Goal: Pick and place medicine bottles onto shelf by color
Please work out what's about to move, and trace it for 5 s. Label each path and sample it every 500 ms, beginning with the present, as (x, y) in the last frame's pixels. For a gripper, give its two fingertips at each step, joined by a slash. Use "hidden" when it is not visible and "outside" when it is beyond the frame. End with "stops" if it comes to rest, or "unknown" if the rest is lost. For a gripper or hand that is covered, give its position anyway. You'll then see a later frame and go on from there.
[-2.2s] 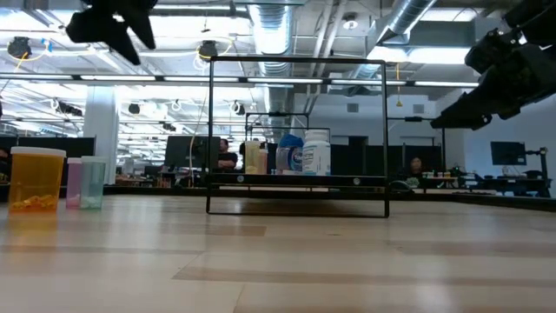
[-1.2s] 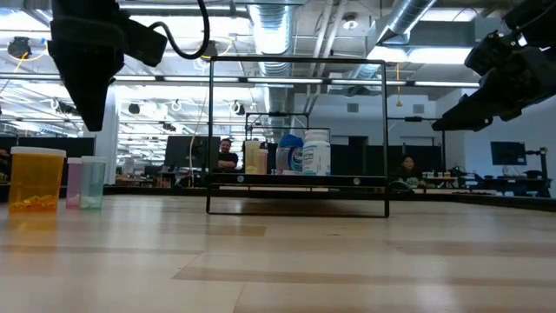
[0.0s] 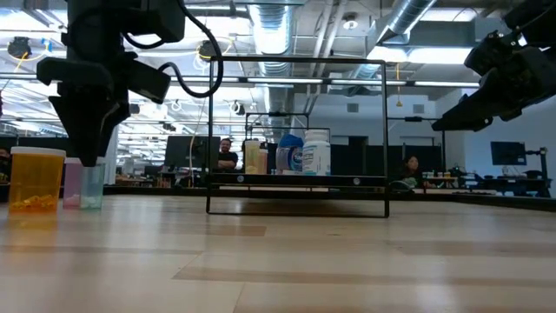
green pill bottle: (92, 183) (133, 158) (174, 133) (200, 123) (223, 117) (245, 111) (264, 115) (275, 133) (277, 146) (280, 151) (280, 155)
robot's left gripper: (98, 165)/(90, 165) (112, 151)/(110, 150) (169, 117)/(169, 116) (202, 116)/(203, 115) (215, 111)/(216, 112) (236, 105)/(236, 105) (262, 100)/(261, 99) (273, 124)/(272, 124) (275, 132)/(273, 132) (277, 135)/(275, 134) (277, 144)/(275, 144)

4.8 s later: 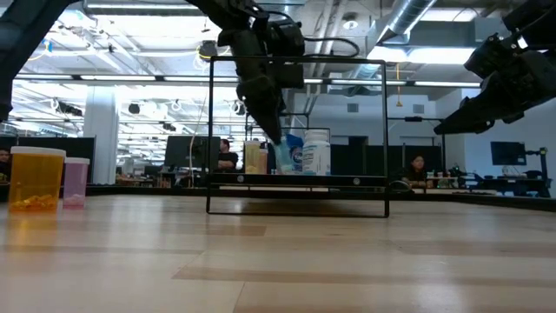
green pill bottle: (282, 154) (277, 156) (273, 157) (270, 158) (269, 160) (267, 162) (262, 165) (254, 169) stops
robot's left gripper: (279, 143)/(277, 143) (273, 146)/(272, 145) (269, 147)/(268, 147) (266, 148)/(266, 147) (268, 152)/(268, 152) (266, 155)/(265, 155) (268, 155)/(267, 155) (277, 138)/(275, 137) (247, 114)/(247, 110) (225, 133)/(228, 130) (220, 148)/(224, 148)

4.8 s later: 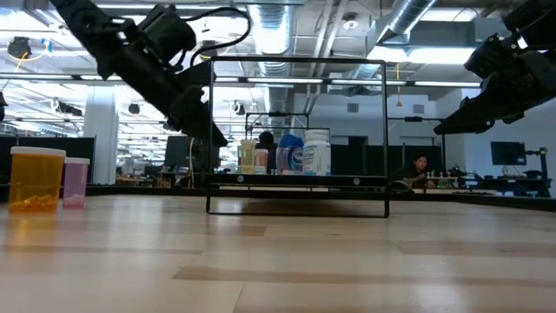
green pill bottle: (254, 169) (254, 169) (254, 169) (254, 169) (254, 169) (254, 169) (254, 169) (256, 147) (258, 134) (259, 136) (261, 139)
robot's left gripper: (223, 145)/(226, 145) (224, 155)/(229, 156) (231, 170)/(237, 172) (231, 172)/(237, 174) (234, 169)/(239, 171) (235, 169)/(240, 171) (236, 171)/(238, 172) (241, 149)/(244, 148) (243, 117)/(245, 115) (250, 109)/(253, 107) (256, 124)/(259, 121)

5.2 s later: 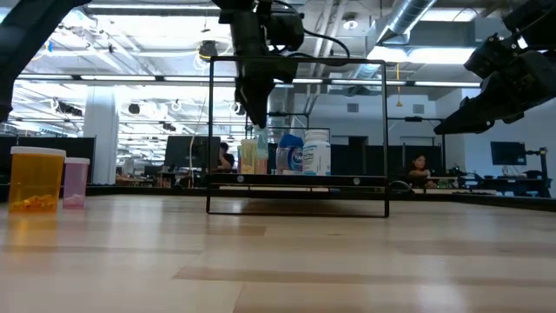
green pill bottle: (261, 140) (265, 146) (268, 153) (272, 159) stops
pink pill bottle: (76, 183) (76, 183) (76, 183) (76, 183) (76, 183) (76, 183) (76, 183) (76, 183) (76, 183) (80, 181) (111, 170)
robot's left gripper: (259, 129)/(261, 127) (268, 133)/(270, 132) (270, 143)/(272, 141) (271, 148)/(273, 147) (271, 149)/(274, 147) (259, 112)/(262, 106) (163, 94)/(174, 86) (86, 138)/(105, 138) (70, 165)/(89, 167) (79, 167)/(90, 167) (114, 152)/(122, 151)

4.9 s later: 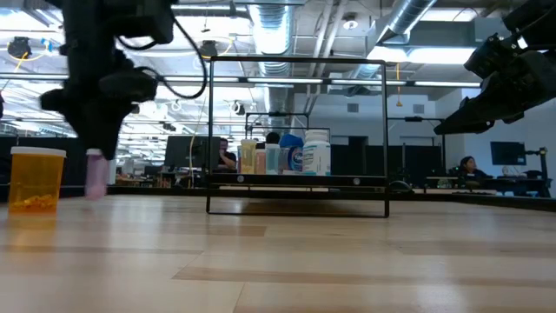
pink pill bottle: (97, 174) (164, 156) (211, 137) (240, 119) (260, 115) (270, 131) (273, 147) (273, 150) (272, 154) stops
robot's left gripper: (100, 159)/(108, 158) (170, 137)/(177, 136) (217, 127)/(222, 125) (239, 108)/(243, 103) (259, 98)/(263, 93) (271, 119)/(275, 116) (273, 139)/(277, 137) (271, 144)/(274, 142) stops

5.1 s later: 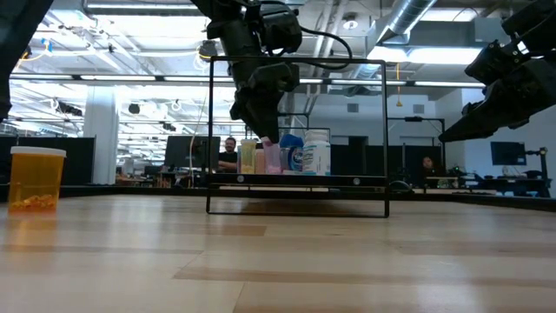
pink pill bottle: (272, 156) (272, 156) (276, 157) (282, 157) (282, 170) stops
yellow pill bottle: (248, 157) (248, 157) (241, 156) (226, 156) (200, 197) stops
robot's left gripper: (270, 145)/(274, 143) (270, 145)/(274, 143) (270, 145)/(275, 143) (267, 157)/(272, 155) (267, 156)/(271, 154) (274, 147)/(280, 145) (267, 156)/(277, 155) (272, 156)/(282, 155) (271, 155)/(283, 154) (272, 166)/(285, 165) (273, 178)/(283, 177)

